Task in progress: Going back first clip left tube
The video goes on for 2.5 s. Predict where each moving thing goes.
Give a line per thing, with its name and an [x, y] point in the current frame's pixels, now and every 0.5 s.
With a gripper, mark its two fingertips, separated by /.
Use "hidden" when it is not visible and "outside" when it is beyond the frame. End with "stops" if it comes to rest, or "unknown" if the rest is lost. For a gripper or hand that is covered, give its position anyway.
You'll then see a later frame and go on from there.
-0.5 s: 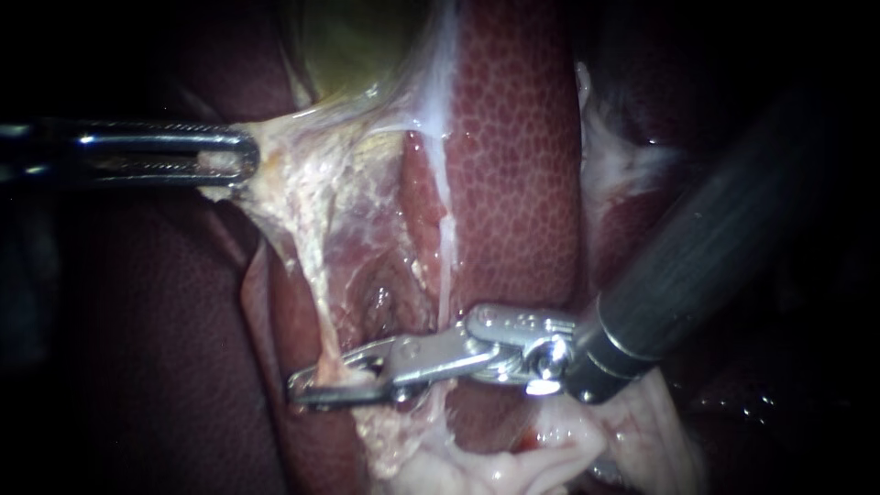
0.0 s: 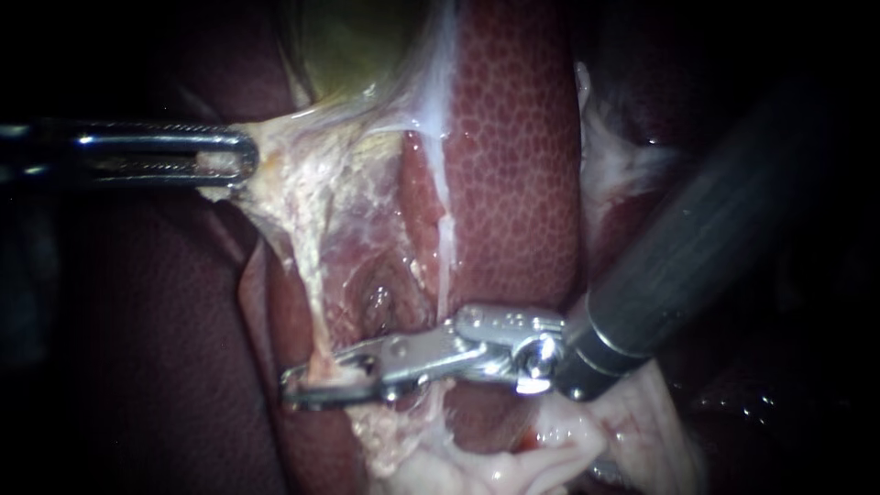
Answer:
white surgical clip: [329, 382] [335, 377] [341, 371] [360, 370] [383, 371] [396, 371]
pale gallbladder neck and duct: [303, 220] [303, 220] [304, 220] [331, 229] [366, 241] [386, 247]
left gripper: [257, 151]/[252, 168] [256, 151]/[250, 168] [255, 151]/[249, 168] [293, 162]/[288, 178] [342, 176]/[337, 190] [371, 184]/[366, 198]
right gripper: [283, 375]/[289, 401] [340, 327]/[352, 378] [397, 278]/[415, 355] [449, 258]/[469, 342] [499, 245]/[520, 331] [529, 238]/[551, 325]

